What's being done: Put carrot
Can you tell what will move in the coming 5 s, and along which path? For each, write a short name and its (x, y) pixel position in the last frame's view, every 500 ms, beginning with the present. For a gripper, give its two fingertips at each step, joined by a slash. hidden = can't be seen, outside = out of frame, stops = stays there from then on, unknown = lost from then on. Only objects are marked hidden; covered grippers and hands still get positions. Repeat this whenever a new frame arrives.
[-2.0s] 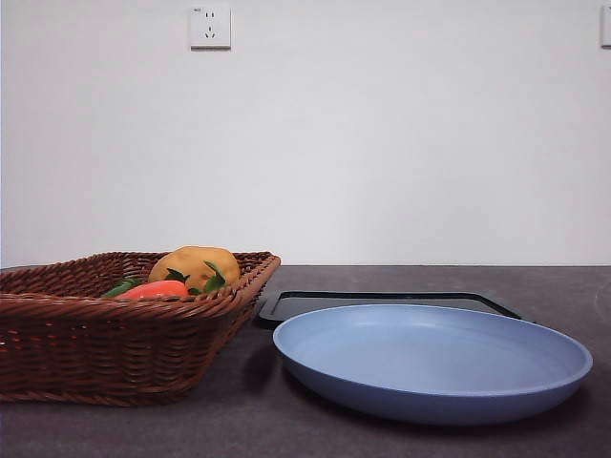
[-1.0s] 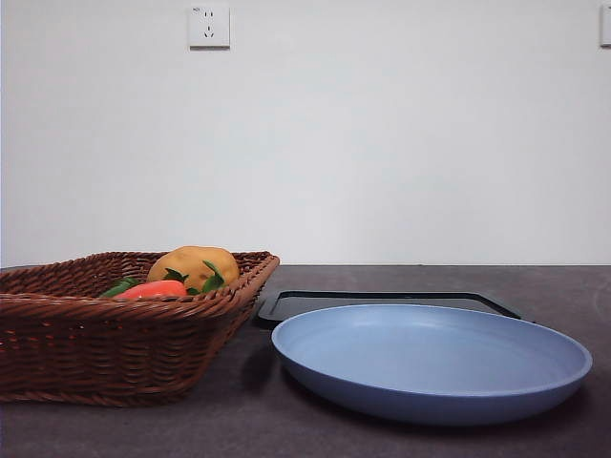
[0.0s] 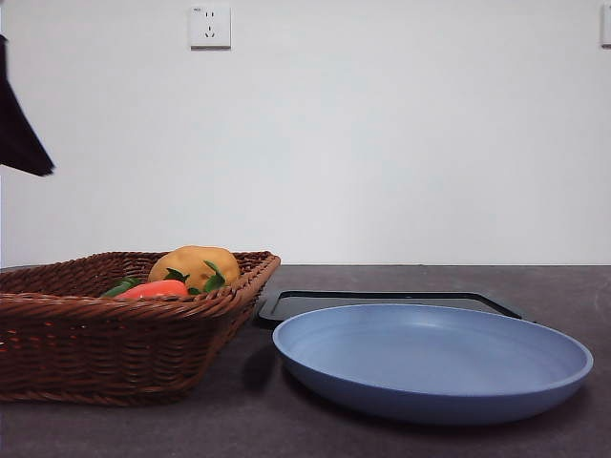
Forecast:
orange toy carrot with green leaves: (138, 297) (138, 297) (138, 297) (138, 297) (138, 297) (137, 294) (228, 170) (429, 152) (458, 254) (467, 271) (430, 260)
blue plate: (432, 363) (432, 363) (432, 361) (456, 302) (465, 255) (468, 251) (468, 258) (468, 277) (468, 282) (461, 295) (426, 273)
left gripper: (51, 172)/(0, 204) (96, 151)/(60, 185) (97, 151)/(61, 185) (124, 168)/(80, 190) (163, 249)/(123, 247) (160, 309)/(137, 299) (295, 173)/(257, 163) (507, 148)/(449, 141) (520, 219)/(449, 215) (479, 63)/(413, 105) outside
right gripper: outside (558, 297)/(609, 323) (547, 360)/(563, 371) (580, 289)/(593, 300) (594, 245)/(607, 258) (599, 241)/(609, 254) (598, 248)/(609, 260) (598, 264)/(609, 277) (598, 269)/(609, 281) (585, 281)/(596, 292) (515, 267)/(529, 273)

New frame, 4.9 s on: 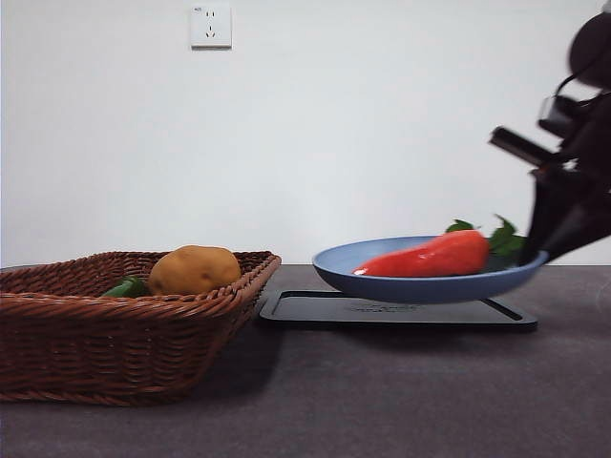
orange toy carrot with green leaves: (433, 257) (414, 273) (401, 284) stops
blue plate: (430, 270) (411, 285) (398, 295) stops
right gripper: (522, 264)/(534, 269) (487, 277)/(512, 289) (488, 230)/(512, 240) (522, 66)/(529, 65) (552, 60)/(556, 64) (567, 85)/(571, 92) stops

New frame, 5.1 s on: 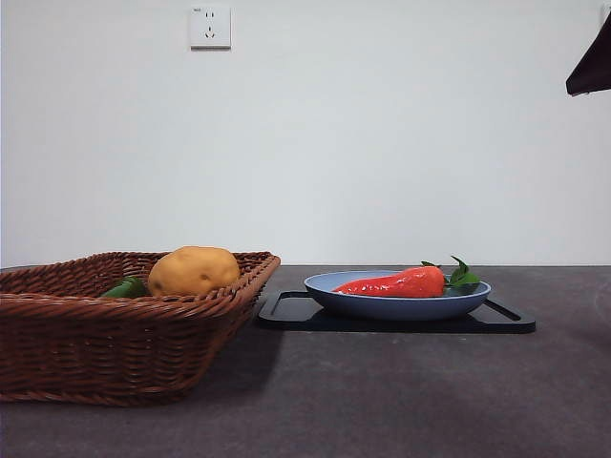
right gripper: (568, 88)/(571, 94) (569, 87)/(572, 93) (606, 36)/(609, 41) outside outside outside outside outside outside outside outside

